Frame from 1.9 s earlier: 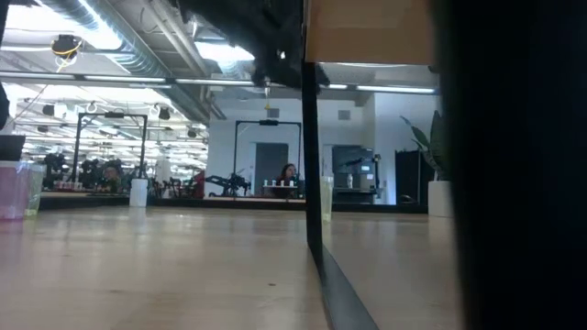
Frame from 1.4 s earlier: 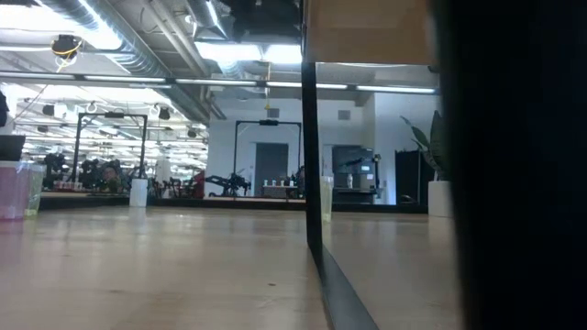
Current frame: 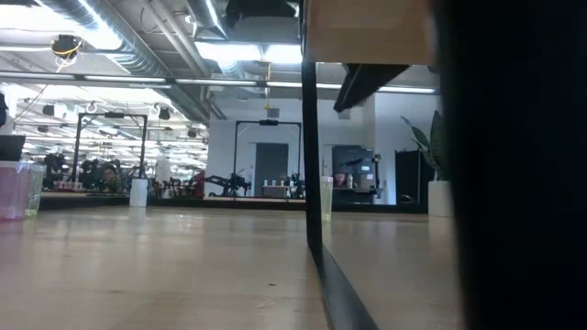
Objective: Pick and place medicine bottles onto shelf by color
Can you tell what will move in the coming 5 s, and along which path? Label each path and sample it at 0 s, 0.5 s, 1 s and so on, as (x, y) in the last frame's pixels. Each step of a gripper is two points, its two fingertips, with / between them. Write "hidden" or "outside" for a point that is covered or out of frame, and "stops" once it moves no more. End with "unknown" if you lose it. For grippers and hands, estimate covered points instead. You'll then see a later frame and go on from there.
yellow medicine bottle: (325, 199) (325, 199) (325, 199) (325, 199) (325, 199) (325, 199) (325, 199) (325, 199) (325, 199) (335, 124) hidden
robot's left gripper: (296, 12)/outside (291, 11)/outside (292, 11)/outside (291, 12)/outside (291, 12)/outside (291, 12)/outside (291, 13)/(296, 1) (291, 13)/(296, 1) (291, 14)/(296, 1) (288, 17)/(294, 5) outside
robot's right gripper: (345, 107)/(337, 111) (336, 118)/(331, 120) (334, 117)/(326, 119) (330, 145)/(321, 146) (326, 171)/(318, 168) (323, 182)/(316, 181) (322, 186)/(316, 184) (322, 186)/(318, 185) (321, 185)/(319, 185) (324, 113)/(323, 120) (368, 11)/(366, 23)

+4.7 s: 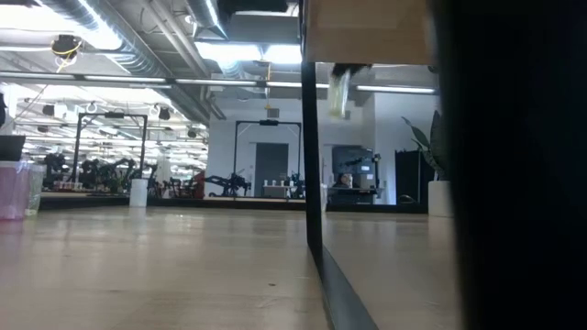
robot's left gripper: (288, 7)/outside outside outside outside outside outside outside stops
robot's right gripper: (337, 75)/(336, 82) outside outside outside outside outside outside outside outside outside outside

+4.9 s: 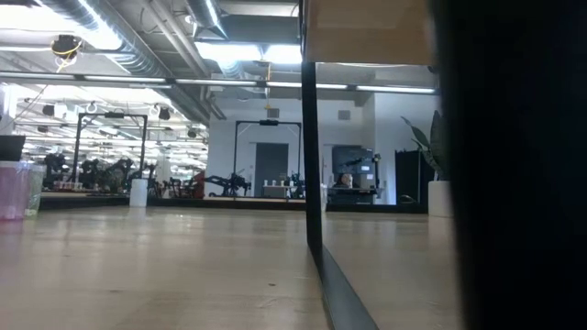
robot's left gripper: outside outside outside outside outside outside outside outside outside (93, 29)/(105, 6) (31, 57)/(54, 47)

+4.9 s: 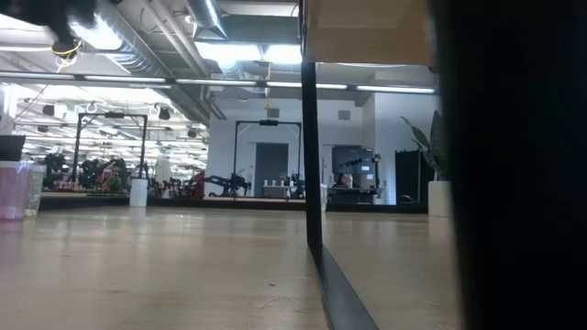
robot's left gripper: (65, 43)/(83, 26) (12, 62)/(42, 59) (23, 93)/(54, 94) (11, 122)/(44, 124) (10, 121)/(43, 124) (7, 122)/(41, 125) outside/(47, 138) outside/(34, 184) outside/(36, 185) outside/(35, 185) outside/(31, 185)

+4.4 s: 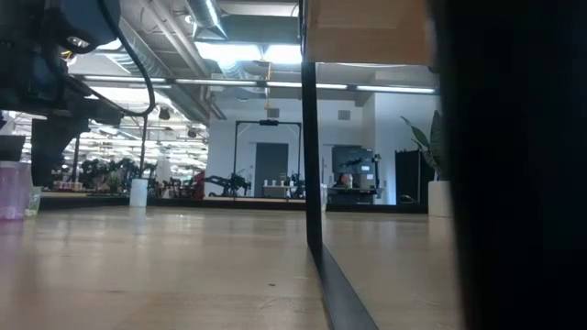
pink medicine bottle: (13, 191) (14, 191) (15, 191) (28, 183) (91, 147) (153, 110) (214, 88) (266, 128) (284, 175) (284, 188) (282, 193)
robot's left gripper: outside/(35, 185) outside/(32, 185) (1, 182)/(32, 184) (7, 182)/(28, 184) (67, 133)/(80, 130) (160, 69)/(164, 59) (218, 84)/(218, 77) (266, 124)/(267, 121) (285, 168)/(286, 167) (283, 187)/(284, 186) (281, 187)/(282, 187)

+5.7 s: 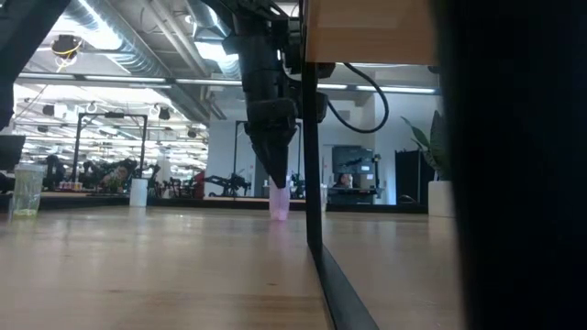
pink medicine bottle: (280, 197) (280, 197) (280, 197) (280, 197) (280, 197) (280, 197) (280, 197) (276, 172) (268, 108) (260, 22) hidden
robot's left gripper: (279, 187)/(281, 187) (278, 177)/(280, 175) (280, 162)/(278, 155) (280, 170)/(277, 163) (285, 177)/(282, 173) (284, 185)/(281, 183) (284, 184)/(282, 183) (283, 172)/(282, 170) (270, 96)/(270, 90) (262, 12)/(259, 3) outside

